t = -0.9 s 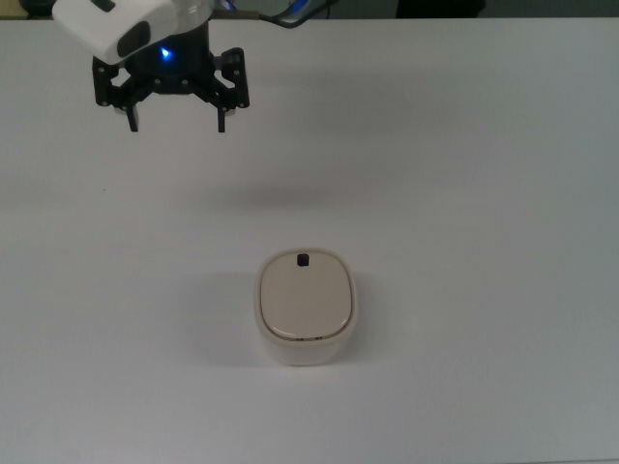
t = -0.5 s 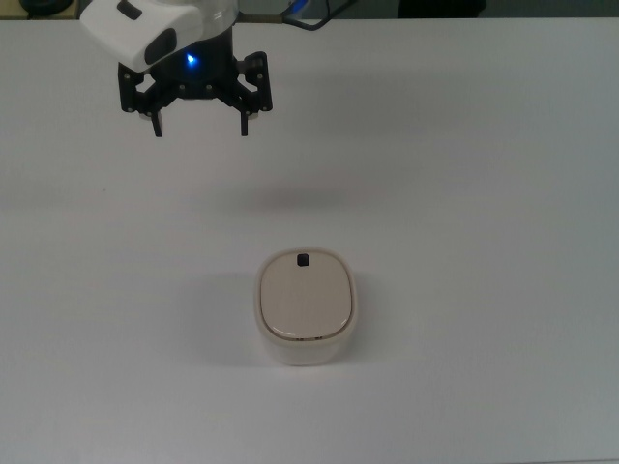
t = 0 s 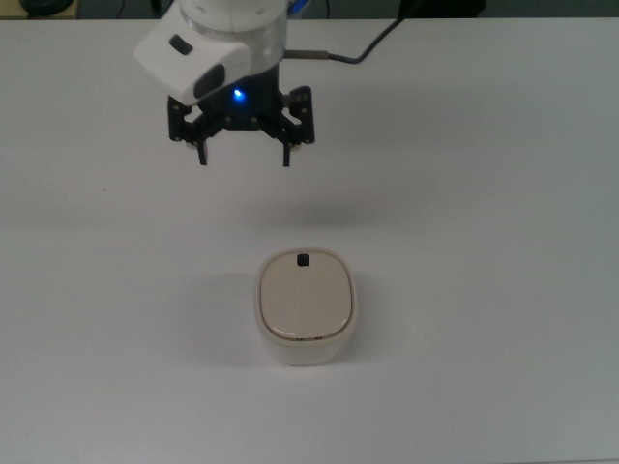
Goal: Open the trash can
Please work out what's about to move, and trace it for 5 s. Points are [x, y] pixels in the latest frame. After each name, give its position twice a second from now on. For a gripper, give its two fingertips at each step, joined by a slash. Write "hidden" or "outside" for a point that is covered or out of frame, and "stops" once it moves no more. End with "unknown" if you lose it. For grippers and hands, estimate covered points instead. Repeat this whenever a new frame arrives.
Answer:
beige trash can lid: [306, 295] [306, 295] [306, 295] [306, 295] [307, 296] [309, 315] stops
gripper: [206, 159]/[281, 161] [249, 220]/[309, 223] [283, 236]/[305, 237] [299, 269]/[300, 269] [300, 270]/[300, 270] [284, 203]/[288, 203] [220, 129]/[267, 131] [188, 118]/[264, 121] [188, 118]/[264, 121] [188, 118]/[264, 121] [182, 117]/[258, 121]

